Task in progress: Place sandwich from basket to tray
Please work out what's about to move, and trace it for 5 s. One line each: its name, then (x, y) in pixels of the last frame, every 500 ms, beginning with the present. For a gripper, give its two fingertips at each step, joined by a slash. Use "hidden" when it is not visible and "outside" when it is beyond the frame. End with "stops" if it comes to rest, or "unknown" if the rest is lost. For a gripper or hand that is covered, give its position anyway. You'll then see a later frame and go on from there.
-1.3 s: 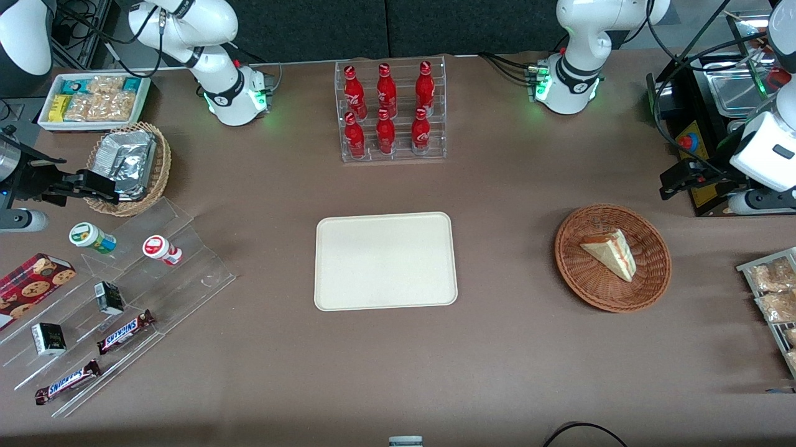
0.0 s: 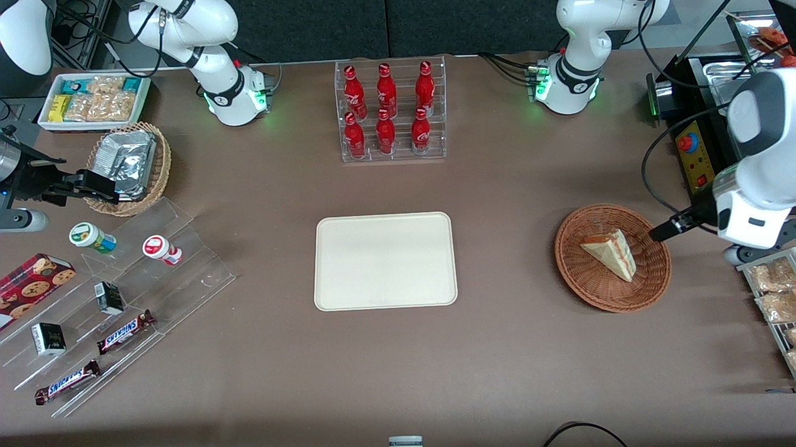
triangular sandwich: (612, 253) (612, 253) (612, 253) (612, 253) (612, 253) (610, 256) (586, 257) (553, 258) (510, 259) (451, 262) (420, 261)
gripper: (655, 235)/(690, 216) (632, 253)/(655, 229) (617, 251)/(638, 228) (610, 252)/(630, 229) (603, 252)/(623, 230) (604, 247)/(612, 238) (604, 235)/(611, 229) (577, 224)/(586, 219) (491, 237)/(500, 234) (437, 240)/(446, 238) (407, 237)/(416, 236)

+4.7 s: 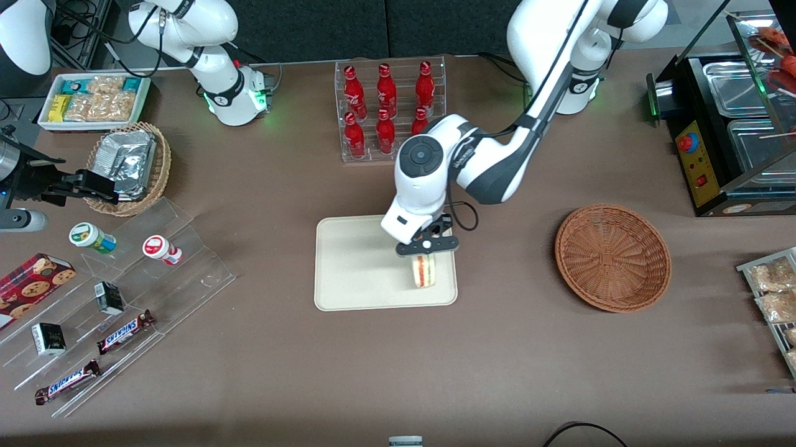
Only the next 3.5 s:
triangular sandwich: (424, 263) (417, 259) (410, 254) stops
gripper: (417, 240)/(426, 239) (402, 235)/(411, 234) (401, 235)/(410, 235) (391, 237)/(417, 235) (398, 229)/(437, 223) (494, 195)/(541, 183) (598, 155)/(650, 146) (672, 134)/(727, 130)

